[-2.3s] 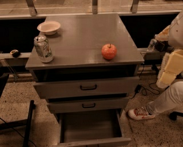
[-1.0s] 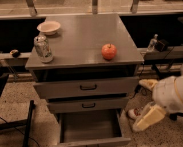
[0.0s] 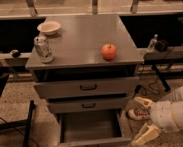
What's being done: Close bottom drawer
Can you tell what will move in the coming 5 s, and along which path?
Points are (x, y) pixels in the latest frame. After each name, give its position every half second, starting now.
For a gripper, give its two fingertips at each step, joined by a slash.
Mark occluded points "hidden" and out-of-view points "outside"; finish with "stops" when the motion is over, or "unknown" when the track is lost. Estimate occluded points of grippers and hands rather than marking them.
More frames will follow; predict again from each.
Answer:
white gripper with yellow fingers: (135, 98)/(133, 144) (130, 114)/(130, 146) (121, 128)/(124, 146) (115, 123)/(118, 146) (104, 117)/(108, 146) (92, 126)/(97, 146) (91, 130)/(95, 146) (95, 131)/(98, 146) (98, 133)/(101, 146) (103, 138)/(105, 146) (108, 143)/(109, 146)

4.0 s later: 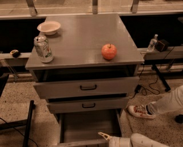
gray drawer with black handle: (91, 130) (91, 130) (91, 130) (91, 130) (91, 130) (91, 130) (91, 130) (91, 126) (90, 123) (90, 123) (90, 120)
white gripper with yellow fingers: (98, 133)/(101, 146) (103, 138)/(105, 146) (108, 143)/(109, 146) (111, 146)/(111, 146) (110, 146)/(110, 146) (109, 146)/(108, 146) (106, 146)/(106, 146) (106, 139)/(106, 141) (106, 135)/(106, 137) (105, 134)/(105, 136) (105, 131)/(105, 133)

